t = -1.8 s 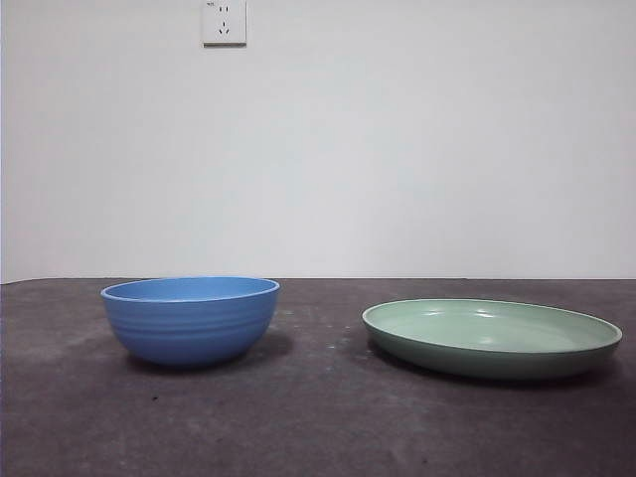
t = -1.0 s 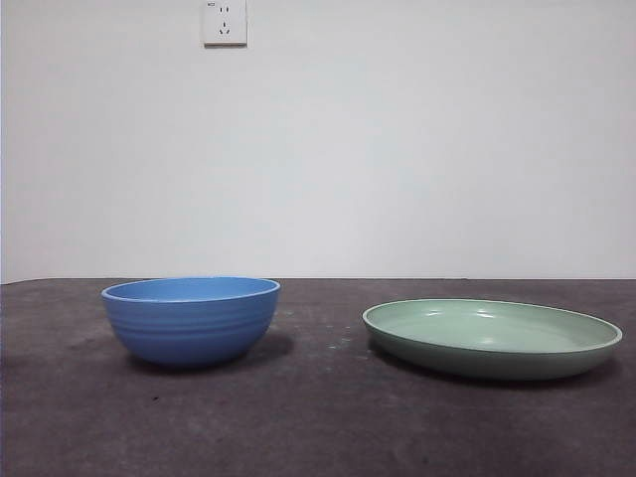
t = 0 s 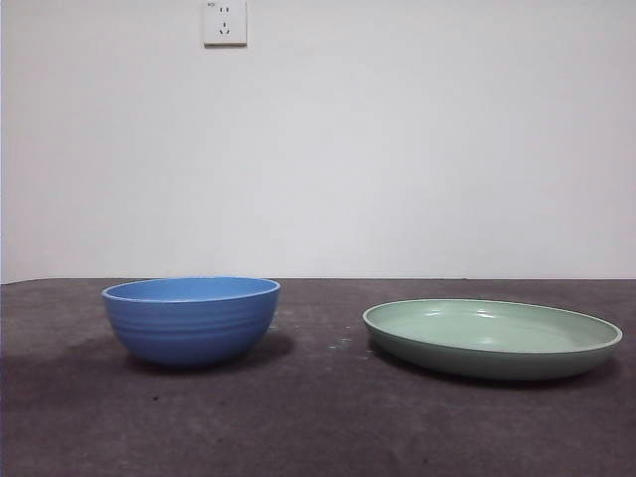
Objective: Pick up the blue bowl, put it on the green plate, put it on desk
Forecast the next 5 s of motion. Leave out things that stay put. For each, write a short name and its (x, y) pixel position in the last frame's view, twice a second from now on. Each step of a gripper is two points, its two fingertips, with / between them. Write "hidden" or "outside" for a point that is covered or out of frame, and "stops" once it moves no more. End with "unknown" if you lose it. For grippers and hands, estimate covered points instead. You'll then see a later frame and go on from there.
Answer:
blue bowl: (191, 321) (191, 321) (191, 321) (191, 321) (191, 321) (191, 321) (191, 320) (293, 210) (415, 207) (468, 282) (476, 308)
left gripper: outside (8, 15)/(55, 0) (29, 14)/(84, 0) (46, 96)/(110, 64) (76, 221)/(142, 197) (108, 296)/(155, 290) (120, 300)/(139, 299) (218, 198)/(234, 194) (336, 195)/(350, 192) (391, 266)/(403, 265) (390, 273)/(409, 269)

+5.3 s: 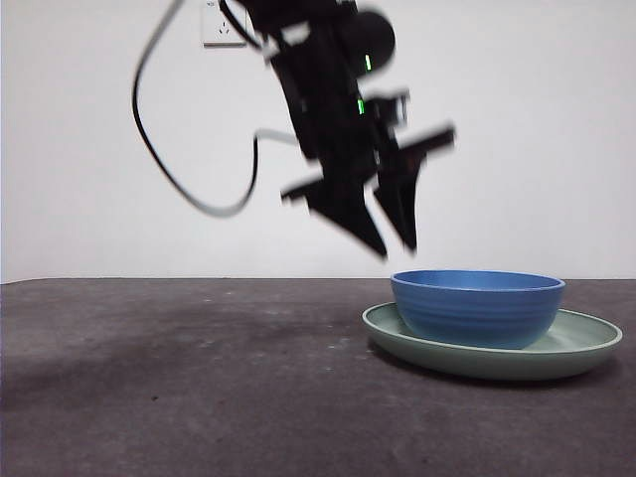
blue bowl: (479, 310) (479, 310) (479, 310) (479, 310) (479, 310) (479, 310) (479, 310) (479, 310) (479, 310) (472, 294) (446, 246)
green plate: (493, 340) (493, 340) (493, 340) (493, 340) (493, 340) (493, 340) (493, 340) (493, 340) (493, 340) (487, 324) (460, 277)
left gripper: (385, 256)/(412, 250) outside outside (138, 58)/(157, 11) stops
right gripper: outside outside outside outside outside outside (585, 255)/(633, 276) (573, 316)/(623, 330) (580, 334)/(608, 338) (577, 315)/(593, 316) (550, 266)/(565, 266)

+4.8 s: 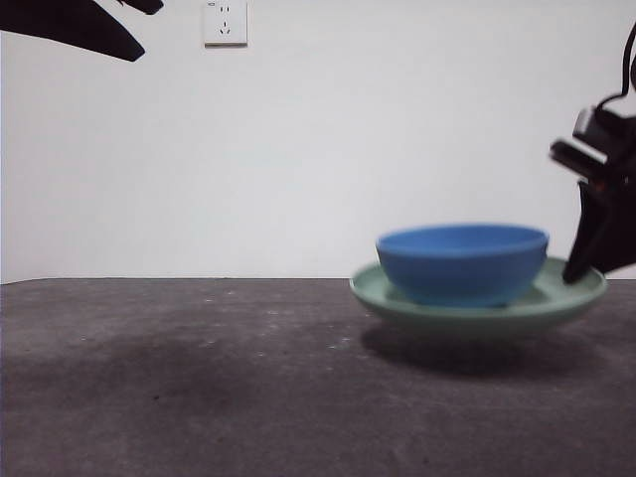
blue bowl: (462, 265) (418, 215) (346, 226) (301, 267) (296, 299) (297, 307) stops
green plate: (478, 296) (429, 244) (356, 257) (311, 297) (306, 327) (307, 337) stops
right gripper: (566, 281)/(582, 281) (520, 241)/(535, 241) (454, 250)/(467, 251) (412, 288)/(424, 289) (406, 317)/(419, 319) (401, 319)/(423, 325) (404, 295)/(435, 310) (432, 181)/(466, 198) (495, 48)/(530, 80) (536, 21)/(565, 64) (534, 24)/(562, 67)

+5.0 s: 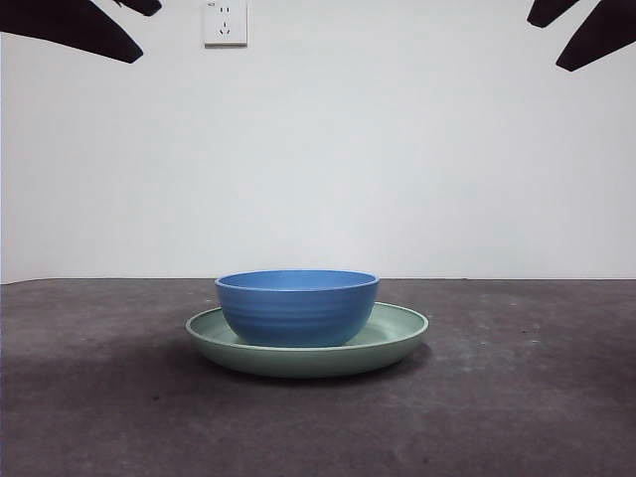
left gripper: (137, 59)/(156, 12) (142, 45)/(151, 25) (144, 41)/(150, 28) (140, 31)/(147, 19) outside outside outside outside outside outside outside
right gripper: (534, 24)/(562, 68) (542, 38)/(554, 55) (544, 41)/(553, 52) (544, 41)/(553, 52) (544, 41)/(553, 52) (544, 41)/(553, 52) (544, 41)/(553, 52) (544, 41)/(553, 52) (544, 41)/(553, 52) (544, 41)/(553, 52) (551, 24)/(560, 35)

